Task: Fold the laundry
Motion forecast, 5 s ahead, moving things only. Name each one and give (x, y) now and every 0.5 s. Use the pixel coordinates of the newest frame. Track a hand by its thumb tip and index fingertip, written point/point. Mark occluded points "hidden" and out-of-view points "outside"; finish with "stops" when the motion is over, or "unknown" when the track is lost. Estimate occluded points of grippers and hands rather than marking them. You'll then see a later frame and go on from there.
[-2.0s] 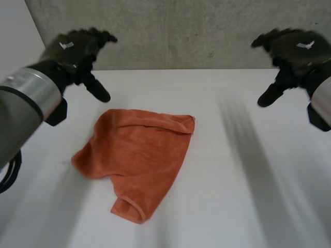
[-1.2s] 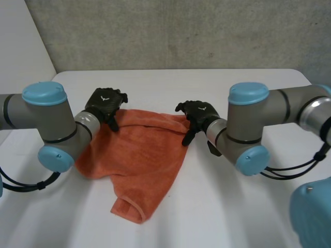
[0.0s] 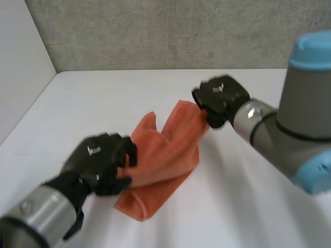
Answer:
orange towel: (161, 161) (163, 172) (160, 165) (213, 107) (218, 118) (212, 144) (181, 189) (183, 190) (183, 177) (176, 105) (172, 84)
left robot hand: (128, 181)/(133, 163) (132, 187)/(152, 148) (132, 130)/(148, 107) (123, 54)/(123, 8) (159, 129)/(170, 96) (150, 151)/(156, 133) (147, 236)/(157, 208) (156, 218)/(174, 183) (158, 191)/(179, 153) (130, 130)/(140, 104) (112, 115)/(117, 90)
right robot hand: (209, 119)/(200, 106) (217, 151)/(207, 137) (221, 117)/(213, 104) (244, 20)/(240, 3) (236, 49)/(229, 33) (242, 87)/(234, 72) (239, 159)/(231, 146) (241, 161)/(233, 148) (243, 153)/(235, 140) (248, 106)/(241, 92) (247, 102)/(240, 88)

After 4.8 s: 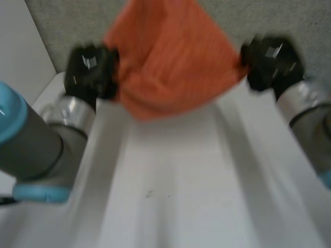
orange towel: (172, 61) (173, 118) (174, 157) (174, 151) (174, 120) (173, 89) (174, 98) (175, 140) (175, 142) (175, 142) (180, 137)
left robot hand: (113, 94)/(116, 74) (110, 146)/(118, 115) (109, 180)/(118, 147) (108, 171)/(113, 153) (94, 145)/(98, 127) (80, 119)/(83, 101) (75, 138)/(80, 111) (76, 179)/(86, 143) (75, 173)/(87, 139) (82, 179)/(92, 152) (80, 141)/(83, 127)
right robot hand: (251, 79)/(244, 64) (241, 137)/(234, 125) (234, 176)/(227, 167) (234, 172)/(227, 162) (236, 145)/(229, 134) (237, 118)/(230, 105) (237, 129)/(230, 117) (235, 173)/(228, 163) (233, 176)/(227, 166) (233, 178)/(227, 168) (240, 171)/(233, 153)

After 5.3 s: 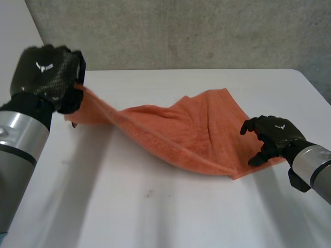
orange towel: (186, 131) (169, 125) (176, 129) (197, 149) (183, 128) (184, 124) (188, 127) (183, 128) (169, 128) (177, 93) (170, 62)
left robot hand: (79, 96)/(81, 83) (74, 67)/(74, 53) (65, 87)/(65, 75) (81, 130)/(84, 119) (80, 97)/(82, 87) (73, 112)/(74, 102) (69, 116)/(70, 106) (61, 113)/(61, 104) (40, 101)/(41, 91) (49, 84)/(50, 73) (41, 74)/(40, 63)
right robot hand: (251, 163)/(242, 132) (264, 157)/(254, 127) (294, 121)/(288, 104) (290, 145)/(281, 134) (269, 121)/(261, 110) (253, 146)/(247, 134) (260, 162)/(259, 148) (278, 157)/(277, 147) (318, 124)/(312, 112) (296, 89)/(291, 76) (287, 88)/(283, 75)

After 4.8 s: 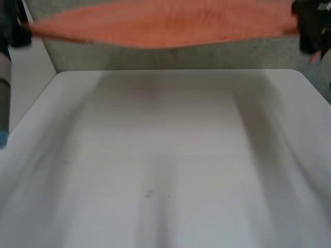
orange towel: (168, 20) (173, 127) (175, 126) (184, 142) (184, 144) (185, 141) (193, 141) (207, 143) (192, 148) (171, 153) (177, 153)
left robot hand: (27, 36)/(25, 22) (63, 132)/(63, 123) (59, 131)/(59, 123) (43, 127)/(44, 117) (73, 124)/(75, 113) (83, 122)/(86, 87) (88, 129)/(92, 84) (91, 141)/(92, 95) (92, 145)/(93, 98) (92, 146)/(93, 99) (98, 151)/(100, 104)
right robot hand: (303, 42)/(299, 27) (263, 158)/(258, 146) (284, 158)/(281, 149) (328, 140)/(321, 131) (282, 130)/(276, 119) (283, 110)/(278, 77) (299, 117)/(294, 82) (325, 141)/(320, 117) (268, 146)/(256, 118) (191, 146)/(170, 110) (238, 166)/(231, 151)

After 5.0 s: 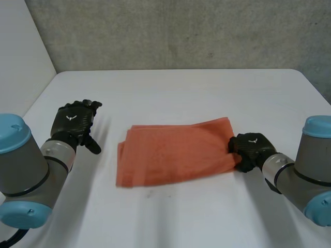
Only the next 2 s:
orange towel: (177, 153) (163, 155) (162, 156) stops
left robot hand: (98, 151)/(100, 104) (97, 150)/(100, 102) (129, 146)/(132, 99) (142, 153)/(146, 109) (134, 167)/(140, 126)
right robot hand: (238, 166)/(231, 151) (172, 134)/(161, 118) (178, 145)/(166, 113) (183, 155)/(171, 116) (186, 160)/(175, 125)

